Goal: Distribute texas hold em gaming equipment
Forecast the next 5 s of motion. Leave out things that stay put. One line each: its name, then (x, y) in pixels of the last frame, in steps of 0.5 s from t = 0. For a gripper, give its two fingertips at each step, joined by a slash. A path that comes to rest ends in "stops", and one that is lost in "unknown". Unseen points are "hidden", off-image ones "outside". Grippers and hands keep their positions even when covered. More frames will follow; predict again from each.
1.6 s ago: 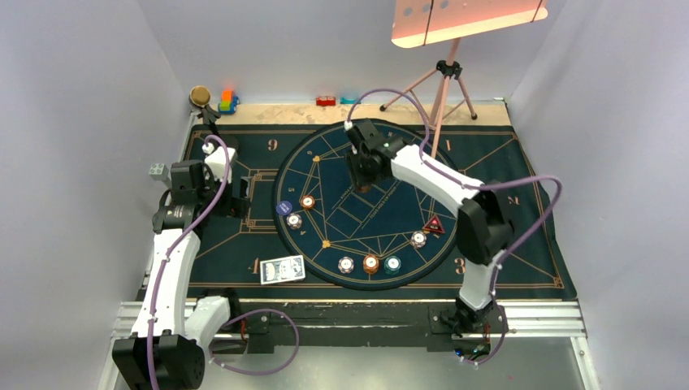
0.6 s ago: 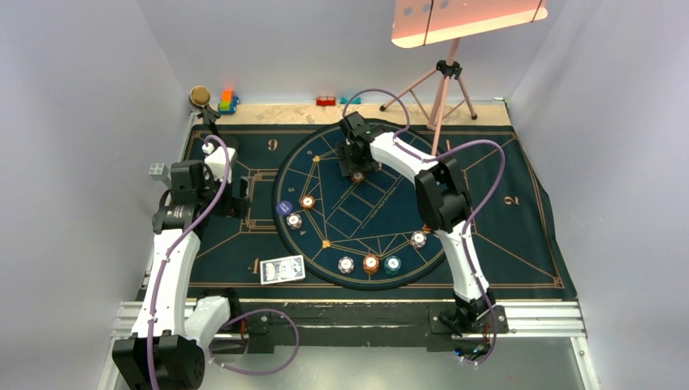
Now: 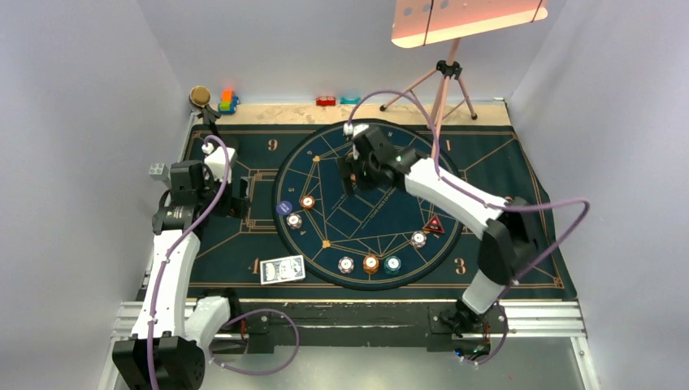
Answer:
orange poker chip stack: (370, 262) (370, 262) (370, 262) (370, 262) (370, 262) (381, 242) (409, 219) (415, 217) hidden hidden (415, 217)
right gripper: (348, 195)/(376, 189) (349, 231)/(376, 223) (353, 258)/(376, 250) (364, 267)/(379, 258) (365, 267)/(379, 259) (374, 246)/(389, 240) (400, 218)/(416, 217) (405, 214)/(425, 215) (390, 226)/(418, 223) (371, 252)/(399, 243) (379, 267)/(405, 260)

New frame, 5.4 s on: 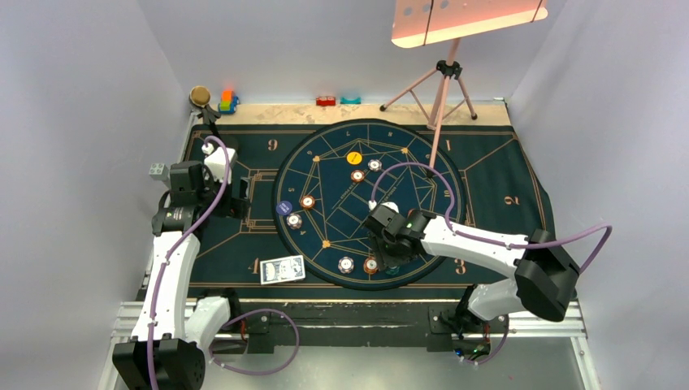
teal poker chip stack: (393, 263) (393, 263) (389, 250) (344, 225) (322, 222) (313, 220) stops
right gripper: (383, 266)/(402, 261) (384, 266)/(402, 261) (381, 253)/(397, 248) (337, 227)/(353, 222) (316, 225)/(331, 219) (305, 222)/(323, 216) (323, 228)/(347, 221) (355, 237)/(382, 229) (374, 249)/(401, 242) (380, 263)/(406, 258) (382, 263)/(404, 260)

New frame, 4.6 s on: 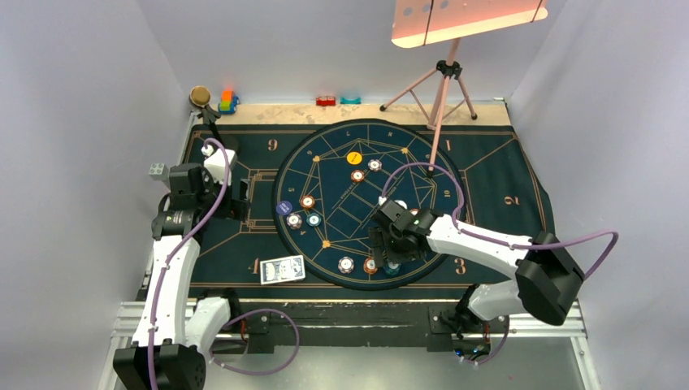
teal poker chip stack: (393, 265) (393, 263) (393, 261) (391, 244) (380, 198) (376, 190) (377, 191) (376, 190) (375, 190) hidden hidden
right gripper: (380, 265)/(406, 261) (382, 263)/(404, 259) (384, 261)/(402, 258) (383, 244)/(399, 242) (372, 197)/(389, 195) (368, 188)/(385, 186) (367, 189)/(386, 186) (364, 191)/(389, 188) (366, 196)/(386, 192) (361, 196)/(389, 192) (370, 234)/(398, 230)

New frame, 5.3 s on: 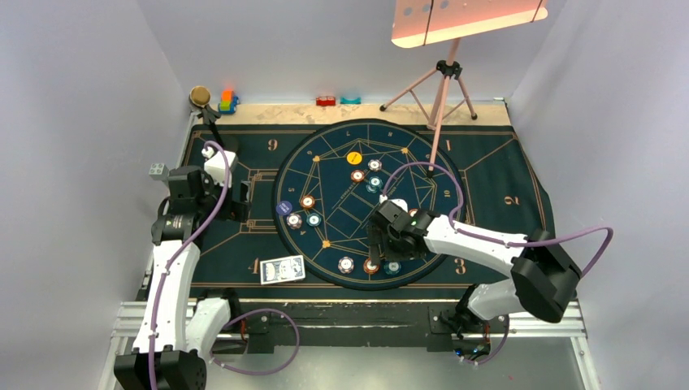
teal poker chip stack: (393, 267) (393, 267) (393, 267) (393, 267) (393, 266) (393, 260) hidden hidden (435, 199) (438, 201) hidden
teal and white poker chip: hidden hidden hidden (392, 272) (391, 275) (376, 290) stops
left gripper: (244, 217)/(247, 190) (244, 217)/(247, 190) (244, 217)/(247, 190) (244, 217)/(247, 190) (244, 217)/(247, 190) (244, 217)/(247, 190) (244, 217)/(247, 190) (245, 217)/(247, 190) (246, 220)/(250, 193) (251, 236)/(261, 211) (258, 260)/(272, 240)
right gripper: (376, 261)/(404, 257) (380, 265)/(407, 263) (384, 269)/(406, 267) (384, 270)/(402, 268) (384, 270)/(402, 266) (389, 258)/(405, 255) (423, 212)/(439, 213) (433, 191)/(448, 193) (428, 190)/(446, 197) (418, 189)/(442, 197) (372, 213)/(387, 205)

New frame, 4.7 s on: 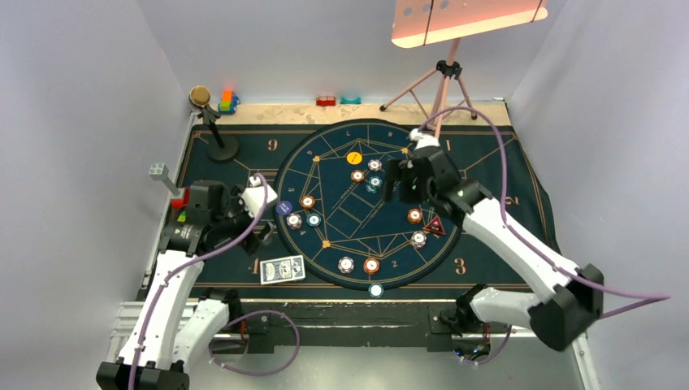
deck of playing cards: (282, 269) (282, 269) (282, 269) (282, 269) (283, 265) (284, 258) (286, 248) (291, 231) (296, 219) stops
left gripper: (256, 250)/(270, 229) (260, 265)/(272, 245) (265, 276)/(274, 256) (274, 280)/(275, 256) (276, 277)/(276, 252) (276, 272)/(277, 246) (278, 263)/(278, 237) (282, 247)/(281, 220) (284, 236)/(281, 209) (284, 235)/(279, 209) (283, 236)/(276, 211)
right gripper: (388, 199)/(411, 201) (364, 221)/(374, 207) (353, 230)/(354, 209) (365, 222)/(360, 203) (359, 220)/(354, 203) (348, 220)/(344, 205) (334, 220)/(331, 205) (314, 221)/(312, 203) (300, 220)/(300, 203) (297, 216)/(297, 205) (293, 215)/(294, 204)

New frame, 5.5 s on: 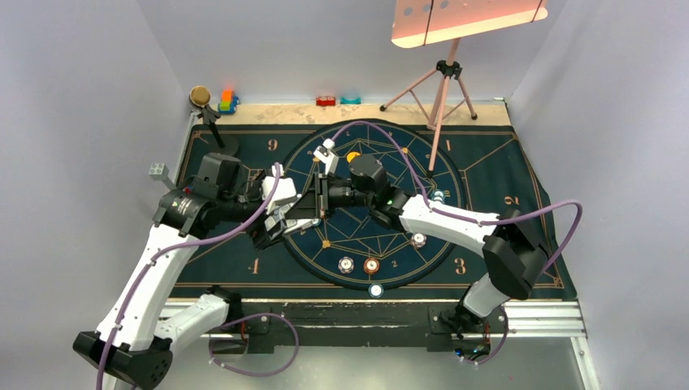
deck of playing cards: (296, 217) (290, 220) (284, 231) (284, 227) (285, 221) stops
left gripper: (282, 235)/(277, 210) (281, 236)/(276, 212) (277, 248)/(271, 222) (278, 244)/(271, 219) (280, 240)/(272, 216) stops
right gripper: (292, 214)/(293, 204) (288, 213)/(289, 203) (290, 215)/(291, 198) (306, 210)/(306, 194) (322, 203)/(323, 191) (324, 206)/(323, 192) (318, 212)/(316, 196) (308, 218)/(306, 199) (294, 219)/(293, 201) (290, 215)/(290, 202) (290, 215)/(290, 206)

